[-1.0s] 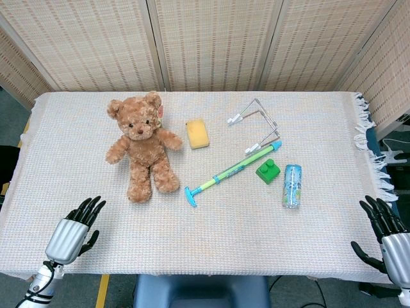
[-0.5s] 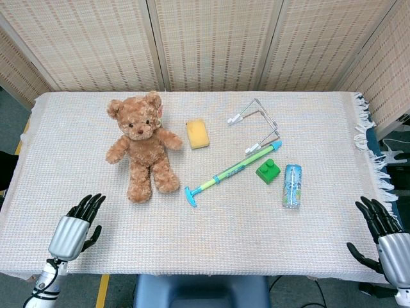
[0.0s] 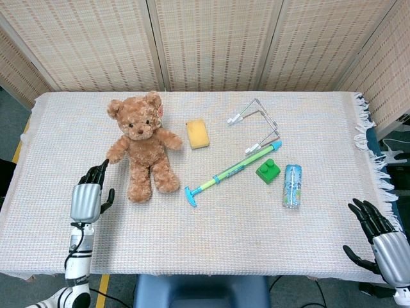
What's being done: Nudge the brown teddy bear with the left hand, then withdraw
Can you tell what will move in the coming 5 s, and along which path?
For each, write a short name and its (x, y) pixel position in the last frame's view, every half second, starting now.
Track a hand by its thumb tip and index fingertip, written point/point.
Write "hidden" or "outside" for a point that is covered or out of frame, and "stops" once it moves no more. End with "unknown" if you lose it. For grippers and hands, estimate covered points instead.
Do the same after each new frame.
left hand: (112, 189)/(108, 160) (129, 173)/(123, 144) (129, 167)/(122, 139) (135, 166)/(128, 138) (129, 162)/(123, 137) (131, 162)/(127, 141) (131, 167)/(127, 142) (130, 163)/(127, 144) (134, 163)/(134, 145) (137, 164)/(138, 149) (137, 165)/(138, 151)

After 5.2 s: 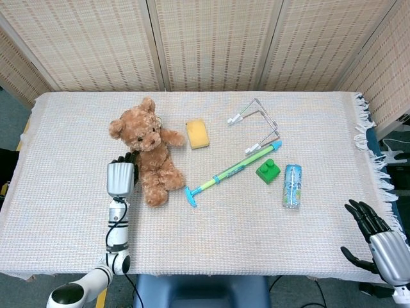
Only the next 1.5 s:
left hand: (136, 165)/(137, 151) (139, 169)/(139, 155) (132, 180)/(131, 153) (109, 201)/(108, 173)

